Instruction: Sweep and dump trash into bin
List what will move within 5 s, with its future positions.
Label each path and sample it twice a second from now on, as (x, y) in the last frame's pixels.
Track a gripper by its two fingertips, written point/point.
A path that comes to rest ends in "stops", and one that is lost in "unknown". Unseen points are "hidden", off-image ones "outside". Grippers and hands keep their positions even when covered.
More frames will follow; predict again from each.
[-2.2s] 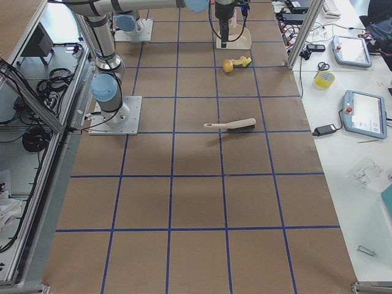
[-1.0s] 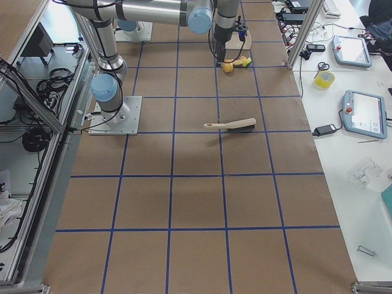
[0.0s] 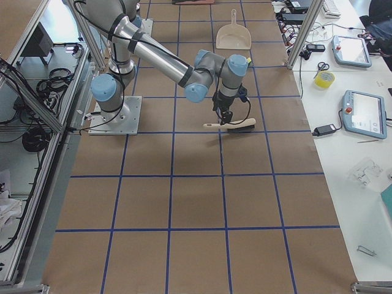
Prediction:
beige hand brush with black bristles: (233, 125) (233, 125) (233, 125) (233, 125) (234, 124) (235, 122) (234, 113) (231, 95) (228, 78) (226, 70) (223, 66)
robot's left gripper: outside (233, 4)/(221, 7) (240, 11)/(228, 12) (242, 16)/(229, 17) (240, 21)/(227, 21) (238, 21)/(229, 21) stops
robot's right gripper: (214, 112)/(221, 126) (208, 119)/(214, 131) (208, 120)/(213, 131) (208, 123)/(212, 131) (209, 125)/(211, 130) (210, 125)/(212, 129) (214, 111)/(215, 115) (215, 83)/(216, 86) (208, 68)/(208, 70) (203, 59)/(201, 61) (204, 56)/(202, 59)

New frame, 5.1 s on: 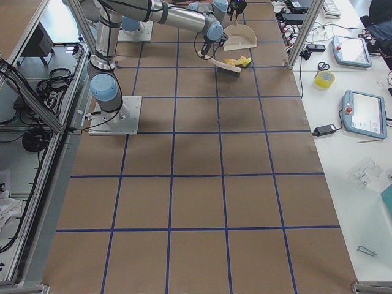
beige hand brush with black bristles: (223, 66) (226, 63) (229, 61) (231, 58) (231, 51) (230, 43) (230, 39) (234, 44) (240, 72) (244, 98) (241, 117)
beige dustpan: (239, 36) (239, 36) (239, 37) (239, 37) (239, 37) (239, 37) (239, 37) (238, 36) (237, 27) (236, 19) hidden
orange potato-shaped lump: (228, 64) (230, 61) (231, 58) (232, 56) hidden hidden hidden (233, 37) hidden hidden hidden
golden bread piece: (238, 61) (238, 59) (237, 56) (237, 54) hidden hidden hidden (236, 37) hidden hidden hidden
yellow-green sponge piece: (247, 62) (246, 60) (246, 58) (246, 57) hidden hidden hidden (245, 37) (244, 27) (243, 20) hidden
robot's left gripper: (235, 21)/(231, 21) (235, 21)/(231, 21) (235, 21)/(231, 22) (235, 22)/(231, 22) (235, 23)/(231, 23) (235, 23)/(231, 23) (235, 23)/(231, 23) (235, 23)/(231, 23) (236, 21)/(232, 21) (231, 7)/(226, 7) outside
robot's right gripper: (204, 56)/(203, 58) (209, 55)/(207, 58) (211, 55)/(210, 57) (211, 54)/(211, 57) (211, 52)/(211, 54) (210, 43)/(210, 46) (209, 35)/(209, 38) (215, 37)/(214, 40) (221, 54)/(220, 57) (221, 92)/(222, 96) (218, 115)/(218, 119)

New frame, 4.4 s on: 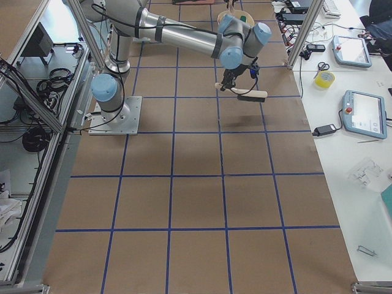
beige hand brush with black bristles: (245, 94) (242, 113) (239, 122) (237, 124) stops
robot's left gripper: (232, 10)/(228, 11) outside outside outside outside outside outside outside outside outside outside
robot's right gripper: (221, 84)/(222, 88) (219, 112)/(219, 116) (215, 119)/(216, 123) (214, 120)/(215, 124) (215, 118)/(217, 127) (219, 112)/(221, 124) (221, 77)/(223, 91) (221, 38)/(221, 51) (219, 21)/(218, 33) (221, 24)/(221, 36) (222, 27)/(223, 38)

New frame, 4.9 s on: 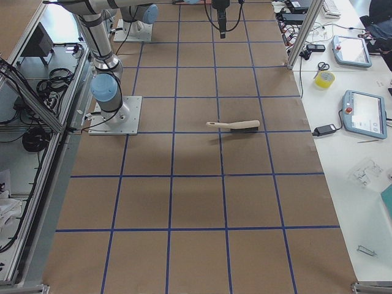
beige dustpan: hidden hidden hidden hidden (236, 26) (235, 29) (233, 34) (232, 38) stops
robot's left gripper: outside outside outside outside (239, 11)/(234, 11) (238, 19)/(233, 19) (237, 21)/(232, 21) (237, 22)/(230, 21) (246, 9)/(235, 9) outside/(234, 1) outside

